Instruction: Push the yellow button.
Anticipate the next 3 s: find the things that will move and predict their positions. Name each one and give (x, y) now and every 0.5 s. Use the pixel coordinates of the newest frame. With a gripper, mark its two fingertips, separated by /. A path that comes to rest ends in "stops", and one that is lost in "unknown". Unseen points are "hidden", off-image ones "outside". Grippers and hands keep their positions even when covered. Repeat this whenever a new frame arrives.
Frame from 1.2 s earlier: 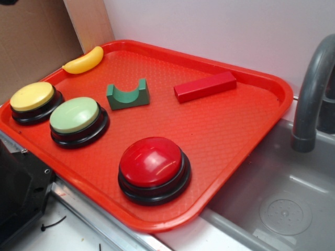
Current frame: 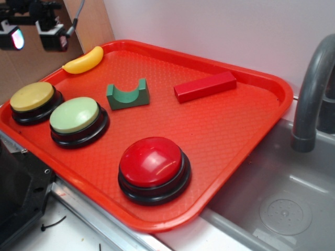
robot's right gripper: (18, 48)/(55, 49) (14, 74)/(50, 76) (28, 87)/(62, 88) (23, 80)/(60, 83) (13, 63)/(50, 65) (6, 55)/(44, 57) (3, 48)/(42, 50)

